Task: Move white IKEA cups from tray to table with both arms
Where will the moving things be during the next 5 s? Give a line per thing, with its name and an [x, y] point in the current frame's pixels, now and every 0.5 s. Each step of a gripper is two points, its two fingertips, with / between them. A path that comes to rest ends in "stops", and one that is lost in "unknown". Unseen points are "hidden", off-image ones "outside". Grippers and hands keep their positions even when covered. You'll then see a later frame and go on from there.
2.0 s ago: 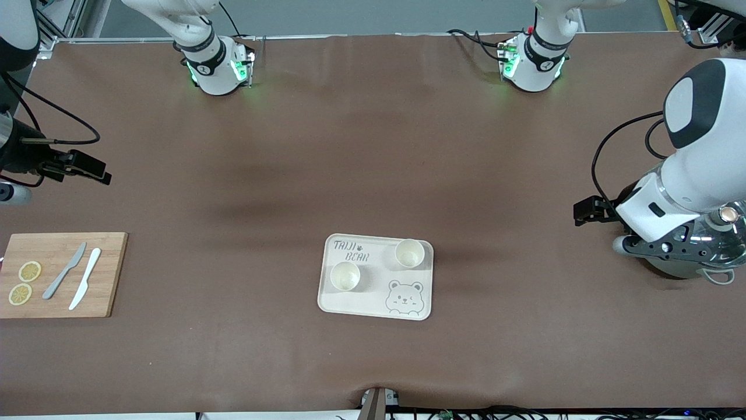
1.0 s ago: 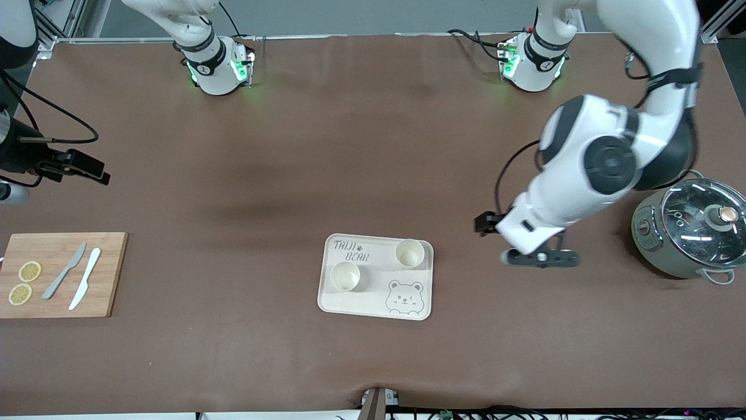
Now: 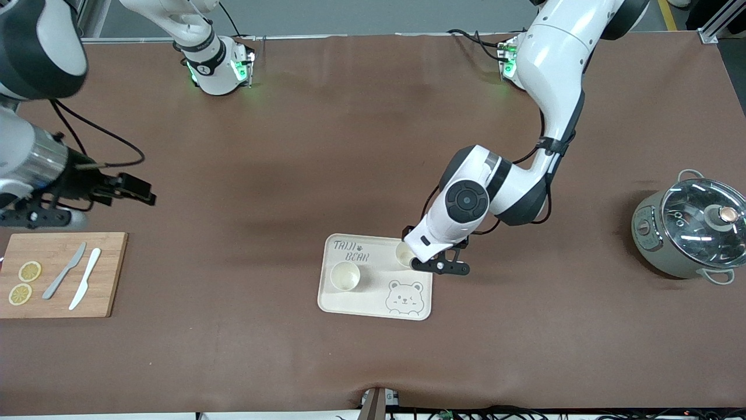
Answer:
white cup: [409, 253] [409, 253] [409, 253] [409, 254] [409, 256] [411, 262] [436, 263] [478, 259] [494, 251] [509, 251] [510, 252]
robot's left gripper: [412, 241]/[445, 245] [407, 250]/[440, 255] [403, 258]/[436, 263] [408, 261]/[440, 265] [407, 267]/[434, 268] [417, 270]/[422, 270] [440, 266]/[443, 266] [501, 262]/[505, 262] [501, 251]/[504, 252] [519, 257]/[522, 258] [519, 258]/[522, 259]
robot's right gripper: [114, 202]/[154, 201] [208, 241]/[245, 245] [257, 260]/[291, 266] [290, 262]/[324, 267] [298, 268]/[330, 273] [308, 269]/[340, 274] [312, 272]/[343, 276] [316, 271]/[346, 275] [316, 272]/[345, 276] [325, 275]/[337, 276] [330, 276]/[331, 276]

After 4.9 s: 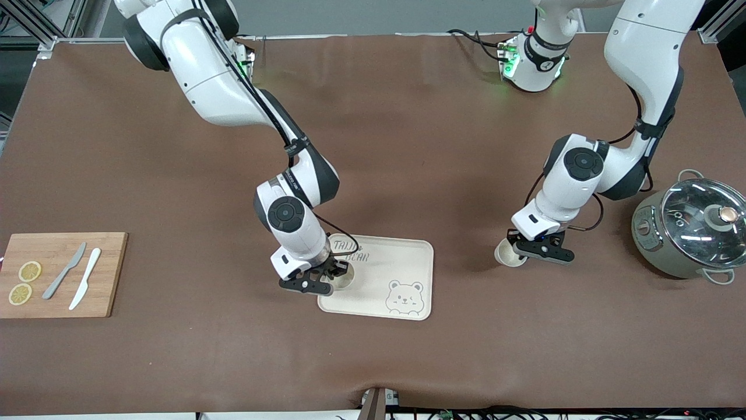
white cup: [340, 275] [337, 274] [282, 270] [174, 254] [134, 257] [143, 260] [152, 263] [153, 265] [147, 265] [155, 266] [162, 267]
robot's left gripper: [520, 258]/[523, 258] [517, 260]/[520, 261] [516, 263]/[527, 266] [512, 253]/[545, 259] [524, 246]/[559, 249] [539, 247]/[578, 250] [551, 257]/[593, 259] [581, 250]/[625, 254] [595, 243]/[639, 248] [601, 222]/[648, 227] [609, 214]/[656, 223]
robot's right gripper: [330, 276]/[332, 276] [327, 276]/[329, 277] [273, 271]/[274, 271] [158, 258]/[160, 258] [123, 262]/[125, 262] [145, 270]/[146, 270] [145, 271]/[147, 270] [145, 272]/[146, 271] [132, 271]/[134, 271] [142, 270]/[144, 270] [158, 274]/[160, 273]

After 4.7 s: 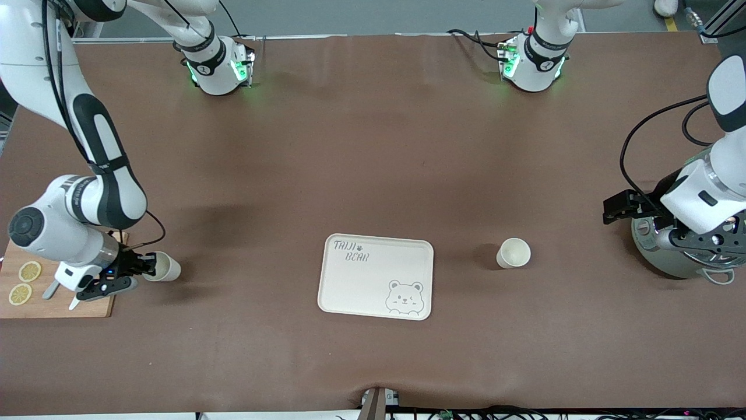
robot's right gripper: [152, 273]/[153, 272] [153, 276]/[162, 274] [88, 289]/[124, 278] [33, 277]/[77, 261] [62, 246]/[105, 246] [21, 200]/[64, 203] [35, 215]/[79, 217] [64, 218]/[109, 216] stops

